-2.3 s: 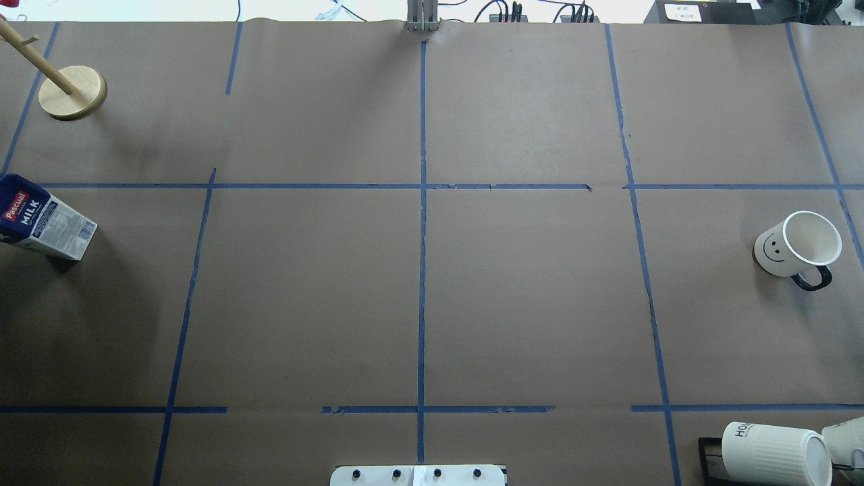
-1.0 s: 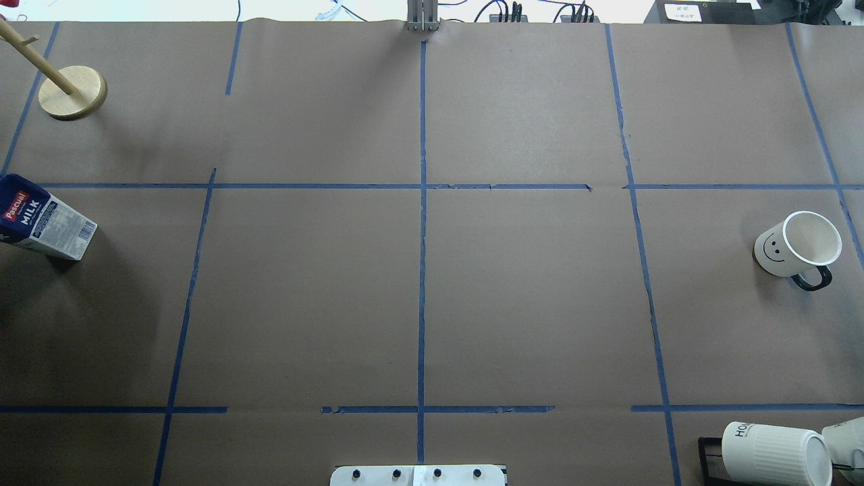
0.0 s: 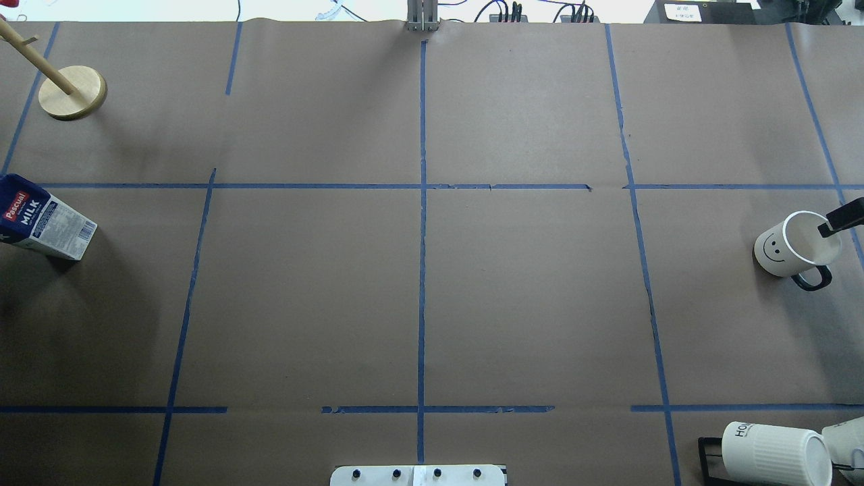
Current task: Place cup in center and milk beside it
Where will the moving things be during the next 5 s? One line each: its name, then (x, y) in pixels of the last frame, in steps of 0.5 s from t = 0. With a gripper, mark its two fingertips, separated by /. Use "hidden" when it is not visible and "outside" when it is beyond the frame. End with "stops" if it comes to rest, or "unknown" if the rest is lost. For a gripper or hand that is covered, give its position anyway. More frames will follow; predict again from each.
white smiley mug with black handle: (797, 247) (782, 242) (706, 228) (546, 201) (448, 189) (442, 194) stops
robot's left gripper: outside outside outside outside outside outside outside outside outside/(8, 171) outside/(32, 193) outside/(43, 206)
robot's right gripper: (819, 231)/(862, 223) (810, 234)/(830, 230) (718, 214)/(721, 214) (529, 190)/(532, 190) (467, 188)/(470, 188) (456, 197)/(461, 198) (449, 162)/(489, 170) (559, 134)/(610, 145) (570, 150)/(620, 158) (564, 157)/(614, 164) (561, 162)/(611, 169)

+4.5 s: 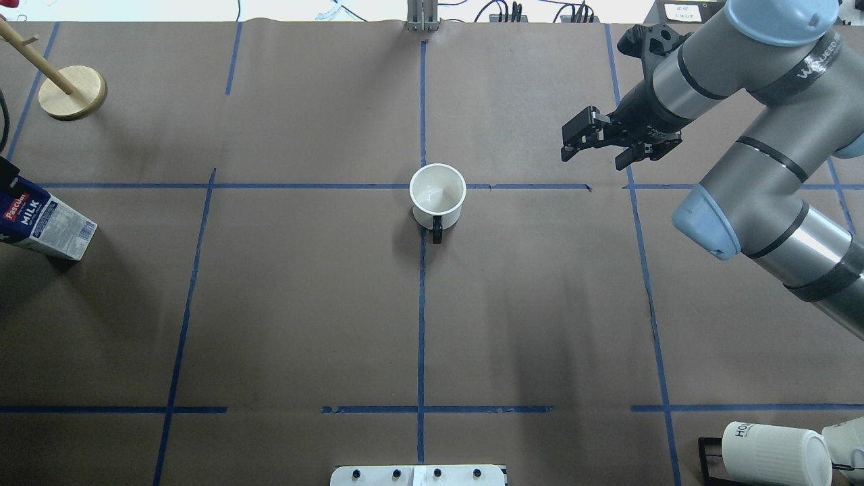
blue and white milk carton: (43, 219) (44, 216) (64, 175) (206, 164) (322, 177) (367, 186) (387, 189) stops
robot's left gripper: outside/(33, 195) outside/(43, 206) (26, 160)/(50, 164) (180, 141)/(205, 141) (313, 157)/(337, 156) (358, 172)/(380, 171) (377, 175)/(399, 173) (362, 157)/(406, 153) (234, 104)/(293, 93) (101, 76)/(157, 70) outside/(0, 87)
robot's right gripper: (564, 157)/(614, 165) (561, 162)/(611, 169) (560, 162)/(610, 169) (565, 164)/(614, 171) (571, 165)/(621, 172) (570, 167)/(620, 173) (569, 168)/(619, 174) (568, 170)/(618, 176) (569, 170)/(619, 176) (599, 135)/(650, 144) (775, 90)/(829, 90)

